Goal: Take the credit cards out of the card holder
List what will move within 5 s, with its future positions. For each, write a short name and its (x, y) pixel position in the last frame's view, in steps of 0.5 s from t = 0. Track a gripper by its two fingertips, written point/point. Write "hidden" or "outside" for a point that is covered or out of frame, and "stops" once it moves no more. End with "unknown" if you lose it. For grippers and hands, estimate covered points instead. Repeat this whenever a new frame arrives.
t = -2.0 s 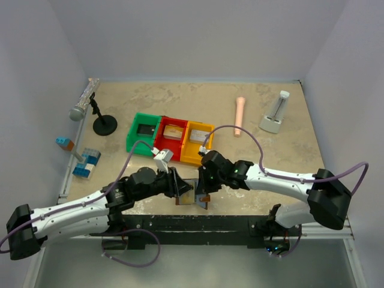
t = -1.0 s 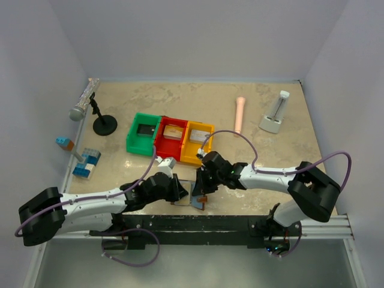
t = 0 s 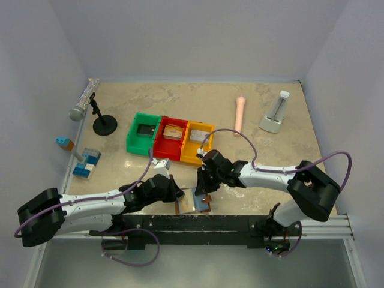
brown card holder: (193, 200) (190, 197) (188, 196) (186, 196) (183, 196) (182, 196) (182, 196) (182, 196) (184, 195) (188, 195) (192, 195)
gold credit card: (187, 201) (183, 197) (182, 196) (182, 196) (182, 196) (181, 196) (181, 196) (181, 196) (182, 195) (186, 195) (189, 196)
robot's left gripper: (184, 192)/(184, 192) (187, 194)/(187, 194) (188, 195)/(188, 195) (187, 195)/(187, 195) (188, 194)/(188, 194) (188, 194)/(188, 194) (185, 194)/(185, 194) (188, 190)/(188, 190) (192, 189)/(192, 189) (196, 188)/(196, 188) (190, 192)/(190, 192)
robot's right gripper: (197, 193)/(197, 193) (193, 189)/(194, 189) (192, 189)/(196, 188) (200, 180)/(208, 178) (194, 194)/(196, 193) (184, 198)/(186, 197) (184, 197)/(187, 195) (188, 198)/(195, 193) (195, 196)/(201, 192) (193, 200)/(194, 199) (203, 201)/(203, 201)

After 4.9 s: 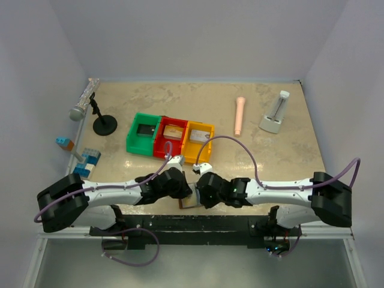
brown card holder: (191, 196) (196, 191) (197, 191) (200, 191) (198, 191) (197, 190) (197, 190) (197, 189) (198, 187) (199, 185) (200, 184)
gold credit card: (189, 196) (191, 197) (192, 197) (192, 197) (191, 196) (190, 195) (191, 194) hidden hidden (191, 187) (191, 185)
robot's left gripper: (192, 191)/(192, 191) (190, 192)/(190, 192) (191, 192)/(191, 192) (190, 192)/(190, 192) (187, 188)/(187, 188) (186, 182)/(186, 182) (195, 196)/(197, 196) (202, 203)/(205, 205) (197, 205)/(198, 205) (189, 199)/(190, 199) (189, 197)/(191, 198)
robot's right gripper: (201, 201)/(201, 201) (204, 200)/(204, 200) (199, 186)/(201, 186) (203, 184)/(205, 183) (206, 189)/(208, 188) (204, 190)/(207, 190) (205, 190)/(210, 190) (206, 191)/(211, 191) (208, 193)/(212, 193) (213, 197)/(219, 197) (214, 193)/(221, 191)

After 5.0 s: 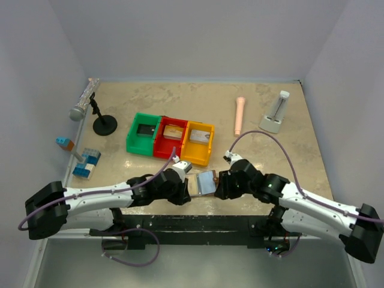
robot's left gripper: (189, 198)/(191, 199) (178, 193)/(180, 193) (182, 184)/(182, 184) (184, 187)/(185, 187) stops
robot's right gripper: (215, 194)/(221, 193) (196, 189)/(202, 186) (193, 184)/(197, 183) (193, 184)/(198, 184) (193, 185)/(198, 185) (193, 185)/(198, 184) stops

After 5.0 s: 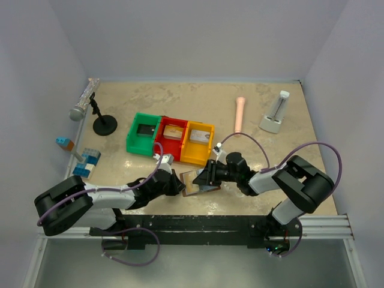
gold credit card: (191, 182) (192, 183) (194, 185) (195, 185) (196, 184) (196, 184) (197, 184) (198, 184) (200, 182) (204, 177) (202, 176)
robot's left gripper: (185, 185)/(185, 185) (187, 187)/(187, 187) (187, 188)/(188, 188) (186, 187)/(186, 187) (184, 188)/(184, 188) (184, 188)/(184, 188) (184, 189)/(184, 189) (183, 189)/(183, 189) (182, 190)/(182, 190) (179, 189)/(183, 190) (175, 172)/(181, 176)
robot's right gripper: (193, 182)/(196, 183) (191, 182)/(195, 183) (192, 184)/(195, 184) (193, 185)/(196, 185) (194, 185)/(197, 184) (195, 185)/(198, 185) (196, 184)/(199, 184) (198, 184)/(198, 184) (201, 183)/(201, 183) (205, 178)/(205, 178) (206, 175)/(206, 175)

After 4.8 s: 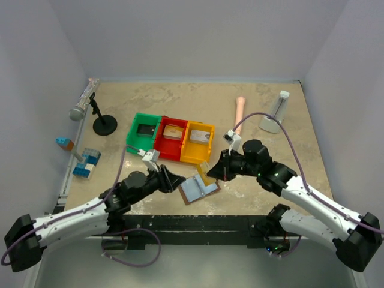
gold credit card: (206, 173) (194, 181) (191, 184) (191, 185) (189, 184) (180, 169) (172, 155) (170, 140) (171, 130) stops
robot's left gripper: (180, 176)/(185, 177) (177, 175)/(179, 181) (182, 179)/(183, 184) (183, 181)/(183, 184) (181, 181)/(181, 183) (180, 181)/(180, 181) (165, 155)/(165, 155) (163, 135)/(163, 135) (165, 126)/(165, 126) stops
robot's right gripper: (208, 174)/(208, 174) (198, 180)/(198, 180) (194, 184)/(194, 184) (194, 186)/(194, 186) (194, 186)/(194, 186) (194, 189)/(198, 184) (205, 186)/(213, 179) (210, 189)/(218, 181) (211, 190)/(218, 182) stops

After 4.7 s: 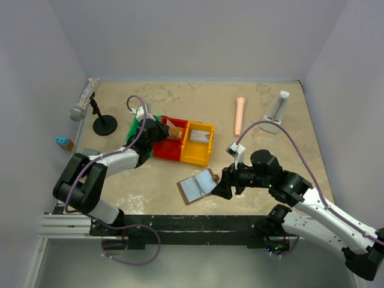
robot's left gripper: (167, 126)/(167, 126) (169, 126)/(169, 126) (169, 126)/(170, 125) (167, 130)/(170, 128) (166, 131)/(172, 128) (166, 130)/(172, 127) (164, 131)/(172, 128) (163, 127)/(171, 124) (165, 127)/(169, 125) (170, 150)/(171, 150) (180, 186)/(183, 186)
robot's right gripper: (212, 191)/(220, 184) (211, 191)/(219, 184) (211, 192)/(219, 184) (211, 192)/(219, 184) (211, 192)/(219, 184) (211, 192)/(219, 184) (211, 191)/(219, 184) (211, 191)/(219, 183) (210, 191)/(219, 184) (213, 187)/(223, 180) (214, 183)/(228, 178)

